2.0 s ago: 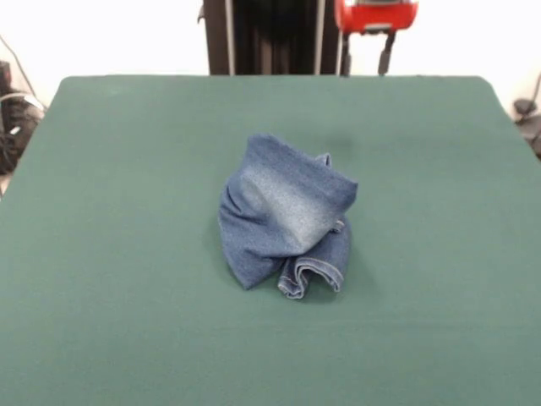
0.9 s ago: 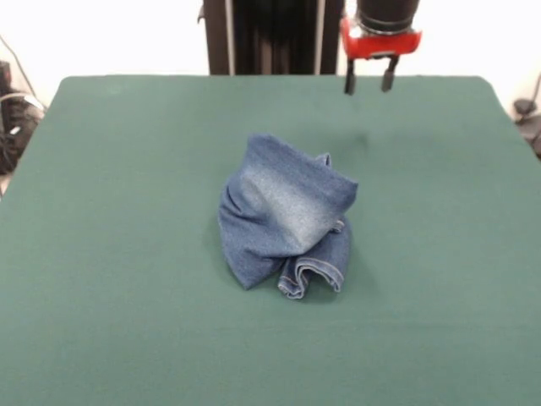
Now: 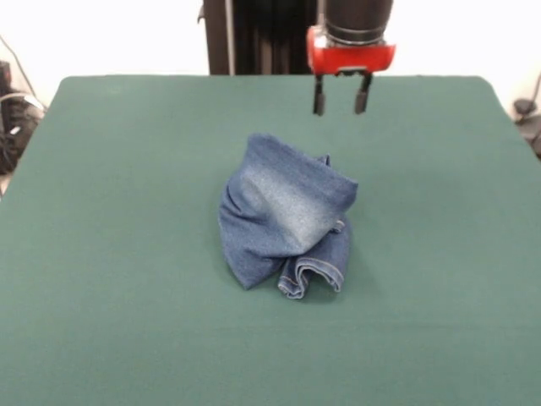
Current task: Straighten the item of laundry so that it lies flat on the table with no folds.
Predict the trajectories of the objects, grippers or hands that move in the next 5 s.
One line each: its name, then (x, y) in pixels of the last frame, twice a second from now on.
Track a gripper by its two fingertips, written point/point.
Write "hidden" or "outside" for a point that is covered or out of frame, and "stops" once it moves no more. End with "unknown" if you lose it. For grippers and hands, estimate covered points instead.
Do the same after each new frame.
gripper: (361, 112)/(331, 113) (327, 127)/(296, 128) (312, 148)/(282, 148) (313, 157)/(284, 157) (317, 153)/(287, 154) (347, 121)/(315, 116) (342, 112)/(313, 102) (317, 113)/(292, 101) (286, 118)/(258, 108) (309, 118)/(278, 114) (360, 119)/(329, 123)

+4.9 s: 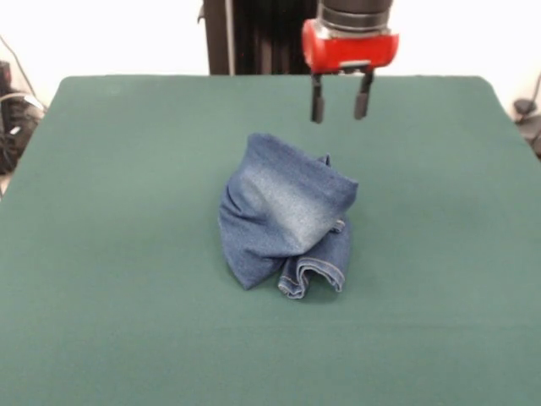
gripper: (352, 118)/(320, 120) (369, 125)/(343, 134) (348, 128)/(326, 141) (311, 132)/(287, 144) (301, 134)/(277, 146) (292, 128)/(267, 140) (280, 111)/(253, 121) (286, 105)/(258, 116) (299, 110)/(271, 120) (301, 123)/(272, 133) (291, 143)/(263, 153)

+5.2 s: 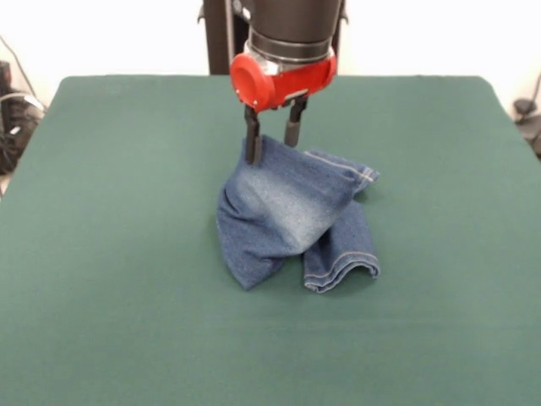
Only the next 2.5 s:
blue denim jeans: (293, 212) (296, 216) (299, 216) (306, 207) (346, 163) (406, 116)
gripper: (289, 150)/(262, 161) (296, 165)/(271, 178) (296, 186)/(292, 188) (300, 173)/(299, 173) (342, 126)/(341, 126) (421, 64)/(420, 64)

